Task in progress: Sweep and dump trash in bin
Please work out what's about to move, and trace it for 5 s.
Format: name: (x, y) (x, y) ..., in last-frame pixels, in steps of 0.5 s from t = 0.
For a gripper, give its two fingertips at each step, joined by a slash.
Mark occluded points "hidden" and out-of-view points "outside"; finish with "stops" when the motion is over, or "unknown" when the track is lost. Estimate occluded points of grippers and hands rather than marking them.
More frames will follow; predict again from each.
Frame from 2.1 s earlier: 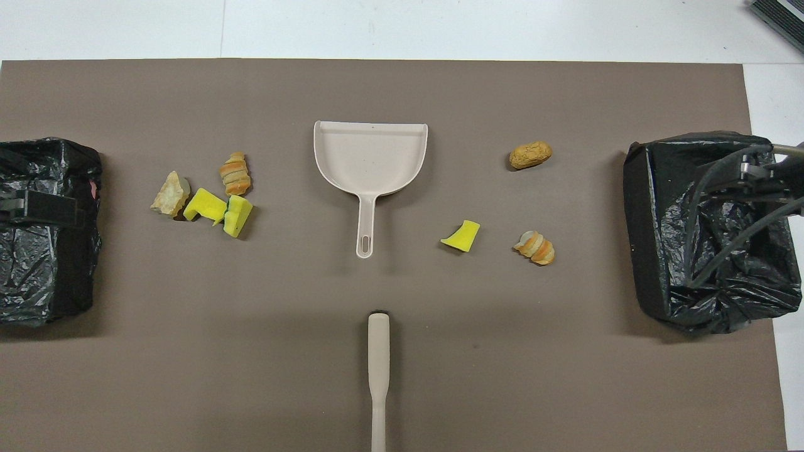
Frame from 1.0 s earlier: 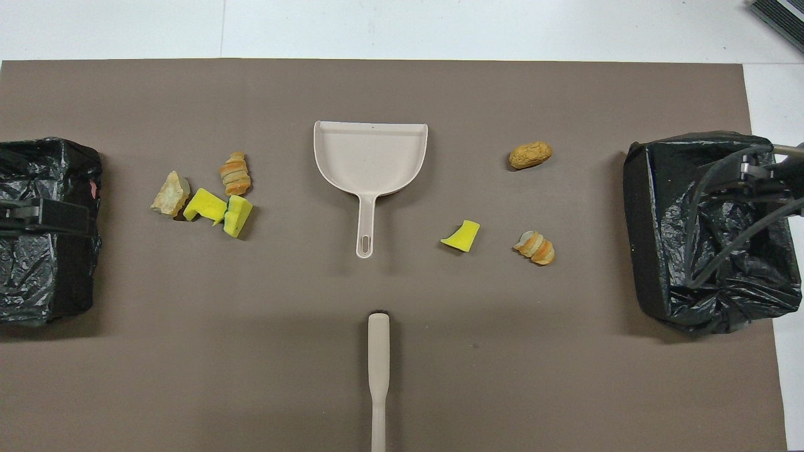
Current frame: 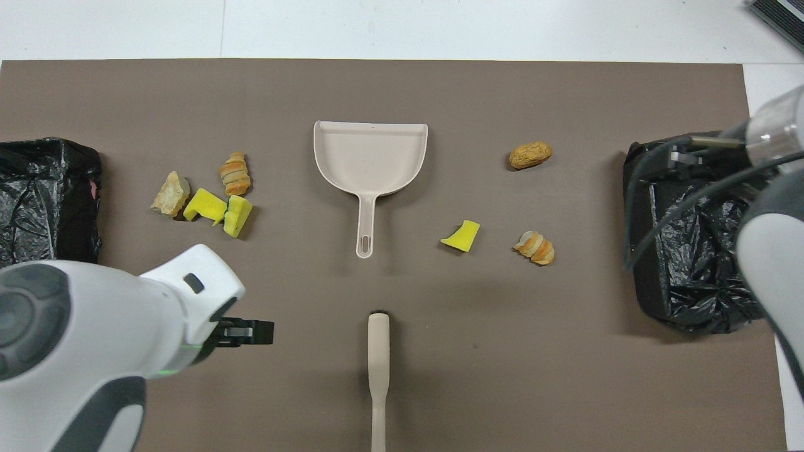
beige dustpan: (369, 169) (369, 169) (369, 169) (369, 169) (369, 169) (371, 168) (372, 158) (370, 152) (368, 163) (381, 177) (392, 191)
beige hand brush: (378, 387) (378, 387) (378, 387) (378, 387) (378, 387) (378, 387) (377, 387) (361, 384) (306, 372) (207, 333) (124, 267)
robot's left gripper: (262, 333)/(199, 333) (343, 377)/(286, 377) (378, 422)/(327, 422) (393, 439)/(344, 438) (397, 441)/(359, 439) (398, 439)/(359, 438) (388, 437)/(367, 437) (373, 431)/(360, 431) (312, 439)/(296, 438) (201, 390)/(185, 391) (120, 315)/(103, 318)
robot's right gripper: (702, 188)/(634, 180) (562, 164)/(503, 157) (452, 185)/(400, 177) (402, 206)/(353, 201) (388, 216)/(348, 214) (377, 217)/(359, 216) (385, 198)/(370, 198) (394, 201)/(379, 206) (413, 189)/(403, 201) (438, 176)/(435, 191) (449, 175)/(451, 190)

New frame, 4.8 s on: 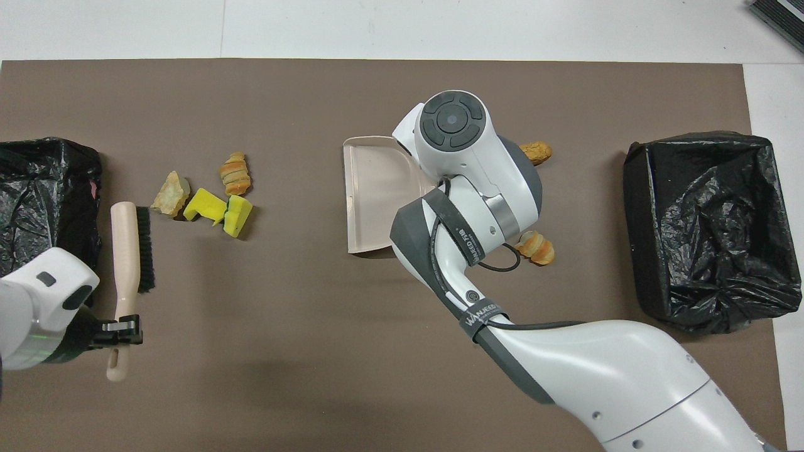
beige dustpan: (393, 190) (389, 195) (382, 198) (376, 196) (376, 192) (376, 192) (375, 191) (371, 188) stops
beige hand brush: (127, 282) (119, 236) (139, 219) (200, 229) (283, 248) (309, 245) (237, 205) (213, 188) (254, 205) (300, 229) (292, 227)
pale bread chunk: (170, 196) (170, 196) (181, 196) (229, 204) (311, 218) (341, 220) (343, 218) (338, 216) (335, 216) (338, 219) (343, 220)
striped croissant piece: (235, 173) (235, 173) (235, 173) (249, 170) (271, 166) (273, 167) (273, 167) (273, 167) (294, 175) (326, 188) (336, 188)
yellow sponge piece: (205, 206) (205, 206) (210, 207) (255, 212) (342, 218) (372, 208) stops
yellow and green sponge piece: (237, 216) (237, 216) (242, 215) (290, 218) (375, 210) (390, 185) (389, 176) (385, 174) stops
robot's left gripper: (137, 337)/(121, 341) (108, 277)/(91, 279) (138, 261)/(123, 263) (202, 270)/(188, 270) (293, 292)/(280, 293) (329, 289)/(316, 291) (238, 249)/(223, 249) (183, 230)/(170, 227) (244, 245)/(232, 241) (289, 278)/(276, 274) (285, 277)/(273, 273)
robot's right gripper: (449, 175)/(450, 190) (446, 178)/(447, 193) (438, 180)/(440, 195) (435, 179)/(436, 194) (434, 179)/(434, 194) stops

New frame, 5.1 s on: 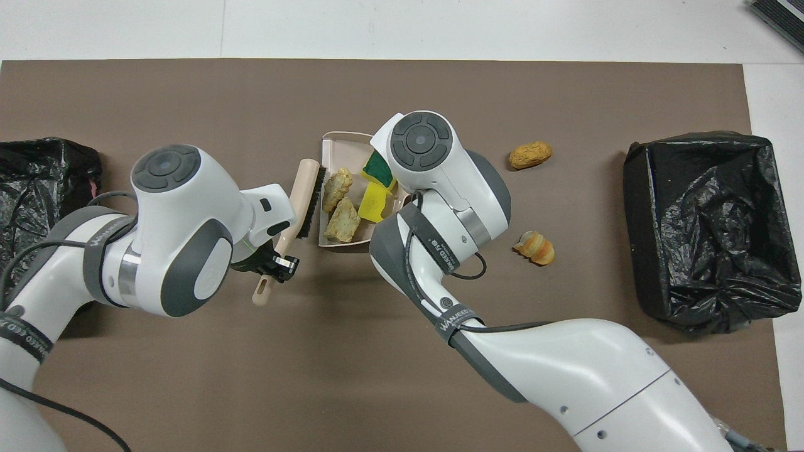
beige dustpan: (367, 191) (371, 190) (444, 174) (527, 157) (659, 170) (720, 199) (764, 230) (778, 238) (770, 225) (787, 210) (789, 199)
beige hand brush: (290, 226) (257, 210) (271, 242) (295, 281) (326, 316) (337, 328) (344, 335) stops
pale bread chunk: (343, 220) (344, 218) (413, 207) (490, 195) (625, 210) (691, 237) (739, 265) (747, 272) (704, 256) (695, 247) (695, 247)
striped croissant piece: (337, 188) (344, 185) (415, 169) (494, 153) (626, 165) (689, 193) (733, 224) (738, 233) (684, 208) (690, 200) (691, 201)
yellow sponge piece: (372, 202) (374, 201) (448, 189) (530, 178) (664, 191) (730, 216) (778, 242) (783, 248) (727, 224) (715, 211) (725, 212)
yellow and green sponge piece: (379, 171) (381, 168) (453, 153) (534, 137) (665, 148) (728, 172) (773, 199) (784, 207) (751, 196) (742, 203) (749, 211)
robot's left gripper: (280, 275)/(268, 272) (250, 262)/(237, 259) (211, 279)/(196, 279) (291, 329)/(275, 330) (337, 366)/(323, 366) (350, 377)/(336, 377) (353, 382)/(339, 382) (355, 382)/(341, 382) (361, 381)/(333, 381) (343, 320)/(294, 330) (247, 270)/(195, 280)
robot's right gripper: (428, 179)/(428, 194) (431, 178)/(431, 193) (470, 164)/(469, 180) (588, 154)/(586, 172) (743, 163)/(741, 183) outside outside outside outside outside outside

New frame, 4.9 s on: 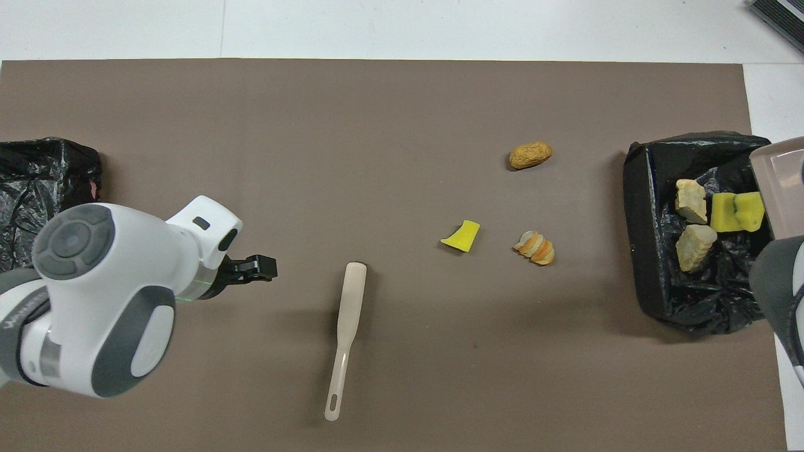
beige dustpan: (796, 201) (757, 188) (632, 139) (526, 108) (441, 115) (392, 135) (361, 163) (350, 172) stops
robot's left gripper: (265, 273)/(214, 284) (161, 252)/(103, 256) (106, 229)/(37, 233) (97, 228)/(30, 232) (93, 229)/(25, 233) stops
robot's right gripper: outside outside (715, 163)/(702, 181) (575, 154)/(558, 165) (460, 166)/(442, 168) (374, 208)/(357, 207) (357, 219)/(341, 218) (368, 209)/(335, 208) (437, 158)/(383, 148) (509, 187)/(451, 175) (441, 294)/(383, 285)

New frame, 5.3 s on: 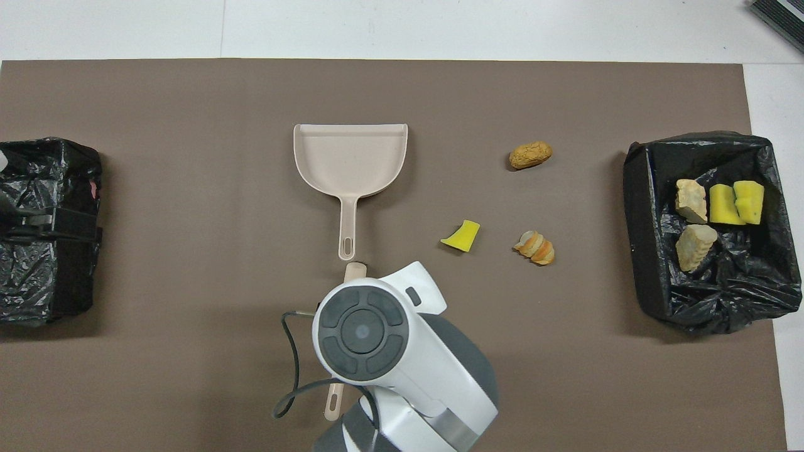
beige hand brush: (345, 336) (345, 336) (345, 336) (345, 336) (347, 336) (362, 336) (420, 337) (504, 342) (525, 309) (518, 267) (521, 226)
small striped croissant: (534, 247) (534, 247) (534, 247) (534, 247) (534, 247) (534, 247) (534, 247) (534, 247) (527, 241) (512, 230) (503, 223)
robot's left gripper: (95, 234)/(27, 237) (95, 234)/(28, 237) (95, 234)/(28, 237) (96, 234)/(29, 237) (96, 234)/(29, 237) (96, 227)/(29, 230) (155, 174)/(93, 177) (307, 178)/(257, 180) (363, 207)/(315, 204) (370, 236)/(332, 232) (338, 228)/(322, 226)
robot's right gripper: (400, 326)/(345, 314) (363, 344)/(315, 328) (361, 366)/(315, 351) (357, 372)/(322, 361) (349, 371)/(332, 366) (348, 368)/(335, 364) (420, 375)/(407, 368) (492, 374)/(480, 365) (520, 346)/(510, 336) (509, 300)/(499, 292) (496, 257)/(485, 250)

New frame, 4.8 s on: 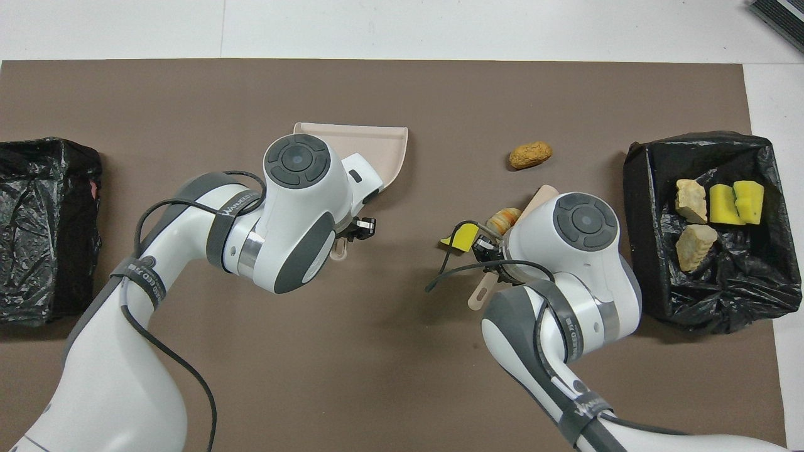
beige dustpan: (348, 172) (326, 154) (286, 160) (285, 203) (319, 246) (329, 243) (339, 241) (342, 248) stops
beige hand brush: (515, 245) (528, 205) (561, 179) (577, 180) (533, 195) (509, 212) (509, 224) (532, 240) (493, 259) (420, 267) (407, 254)
small yellow sponge wedge: (461, 236) (461, 236) (461, 236) (461, 236) (461, 236) (455, 241) (451, 245) (449, 245) (437, 245) (353, 233) (335, 231)
small striped croissant: (504, 223) (501, 223) (500, 222) (500, 222) (500, 222) (492, 235) (487, 246) (484, 246) (463, 243) (384, 239) (342, 254)
small brown bread roll: (529, 154) (529, 154) (529, 154) (524, 156) (484, 165) (455, 173) (432, 180) stops
robot's left gripper: (351, 235)/(332, 233) (323, 222)/(306, 218) (224, 226)/(210, 215) (202, 243)/(195, 227) (238, 278)/(234, 262) (258, 291)/(253, 276) (272, 283)/(265, 269) (275, 292)/(268, 278) stops
robot's right gripper: (499, 276)/(488, 268) (505, 235)/(493, 228) (565, 213)/(552, 212) (602, 206)/(589, 210) (556, 218)/(544, 224) (503, 246)/(491, 250) (533, 253)/(521, 257) (561, 275)/(548, 277) (517, 295)/(504, 297) (428, 301)/(415, 302) (406, 301)/(393, 302)

